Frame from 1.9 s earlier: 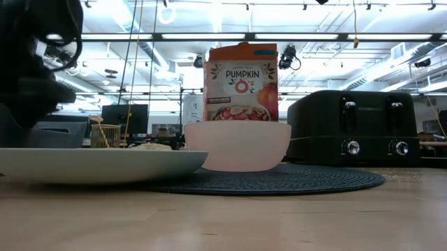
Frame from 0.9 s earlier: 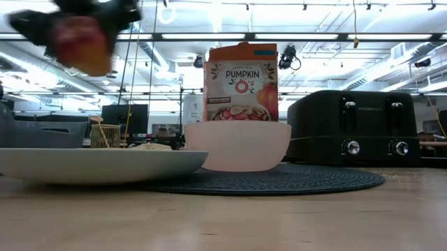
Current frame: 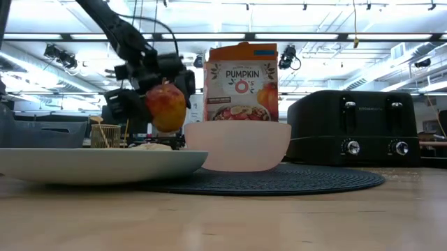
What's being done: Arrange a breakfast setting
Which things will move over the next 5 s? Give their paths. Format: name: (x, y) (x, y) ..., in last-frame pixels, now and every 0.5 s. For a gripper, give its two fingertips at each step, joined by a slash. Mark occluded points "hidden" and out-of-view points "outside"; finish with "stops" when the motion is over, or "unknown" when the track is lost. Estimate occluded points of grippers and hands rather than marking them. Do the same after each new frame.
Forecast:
red-yellow apple: (166, 108) (168, 128) (173, 136) (176, 140) (177, 141) (177, 141) (177, 140) (176, 140) (176, 139) (177, 138) (177, 143)
robot's left gripper: (153, 119)/(188, 107) (157, 133)/(191, 128) (159, 143)/(193, 140) (164, 146)/(197, 143) (165, 145)/(198, 140) (166, 147)/(198, 142) (166, 145)/(198, 140) (166, 146)/(198, 138) (165, 145)/(198, 138) (166, 142)/(197, 136) (163, 145)/(200, 138)

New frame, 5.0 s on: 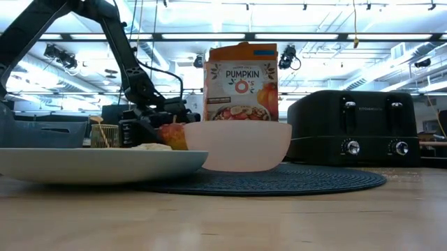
robot's left gripper: (163, 145)/(200, 138) (162, 144)/(199, 138) (160, 138)/(196, 133) (157, 122)/(193, 119) (155, 101)/(190, 98) (134, 57)/(176, 52) (196, 10)/outside outside outside outside outside
robot's right gripper: outside outside outside outside outside outside outside outside/(296, 1) (285, 134)/(268, 130) (274, 127)/(258, 127) (243, 61)/(234, 67)

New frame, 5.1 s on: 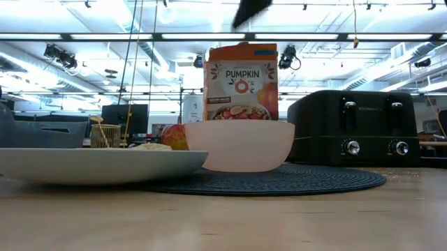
amber glass of juice: hidden hidden hidden hidden hidden hidden hidden (10, 31) (62, 40) (135, 48) (154, 34)
robot's left gripper: outside outside outside outside outside outside outside outside outside (132, 15)/(132, 14) outside
robot's right gripper: (241, 21)/(235, 32) outside outside outside outside outside outside outside outside (160, 15)/(182, 41) (136, 20)/(159, 40)

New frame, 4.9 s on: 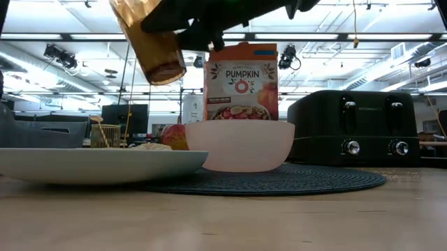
amber glass of juice: (151, 35) (165, 30) (160, 34) (162, 33) (209, 25) (284, 14) (295, 49) (305, 83) (313, 98) (320, 100) (320, 106)
robot's left gripper: outside outside outside outside outside outside outside (223, 14)/outside (248, 95)/(260, 89) (269, 95)/(276, 85) (287, 96)/(297, 84)
robot's right gripper: (141, 26)/(166, 44) (133, 36)/(155, 54) (134, 36)/(156, 55) (135, 36)/(155, 54) (172, 4)/(186, 28) (265, 6)/(268, 34) (298, 73)/(300, 85) (292, 104)/(296, 110) (297, 113)/(296, 119) (312, 121)/(302, 122) (307, 124)/(297, 124)

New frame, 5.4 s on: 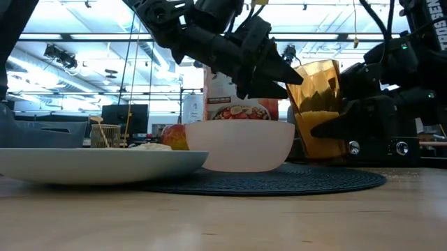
amber glass of juice: (318, 112) (318, 113) (322, 114) (326, 116) (329, 116) (325, 111) (321, 105) (315, 107) (307, 117) stops
robot's left gripper: (293, 93)/(303, 78) (292, 93)/(303, 79) (293, 90)/(304, 75) (295, 83)/(307, 67) (294, 81)/(306, 64) (293, 84)/(305, 67) (293, 85)/(305, 68) (288, 82)/(300, 65) (281, 89)/(292, 73) (275, 73)/(287, 57) (277, 78)/(293, 65)
robot's right gripper: (305, 133)/(294, 132) (302, 130)/(292, 131) (305, 125)/(294, 129) (319, 128)/(305, 133) (324, 122)/(307, 128) (313, 124)/(299, 127) (321, 119)/(305, 128) (305, 112)/(294, 119) (298, 117)/(287, 125) (301, 116)/(290, 123) (292, 113)/(283, 116)

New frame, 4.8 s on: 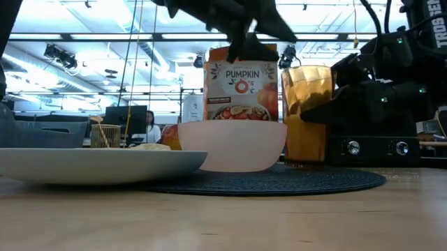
pale pink bowl: (233, 146) (231, 146) (228, 146) (225, 146) stops
robot's left gripper: (280, 59)/(295, 41) (272, 87)/(287, 77) (285, 66)/(301, 50) (286, 68)/(302, 53) (284, 71)/(300, 56) (282, 74)/(298, 59) (281, 77)/(297, 63) (280, 69)/(295, 53) (276, 49)/(290, 28) (239, 7)/outside outside
robot's right gripper: (297, 117)/(286, 120) (294, 113)/(284, 118) (290, 110)/(281, 117) (282, 117)/(276, 123) (284, 117)/(277, 124) (301, 125)/(288, 131) (320, 123)/(303, 131) (342, 140)/(321, 151) (412, 137)/(382, 152) outside/(361, 24) (321, 53)/(304, 63)

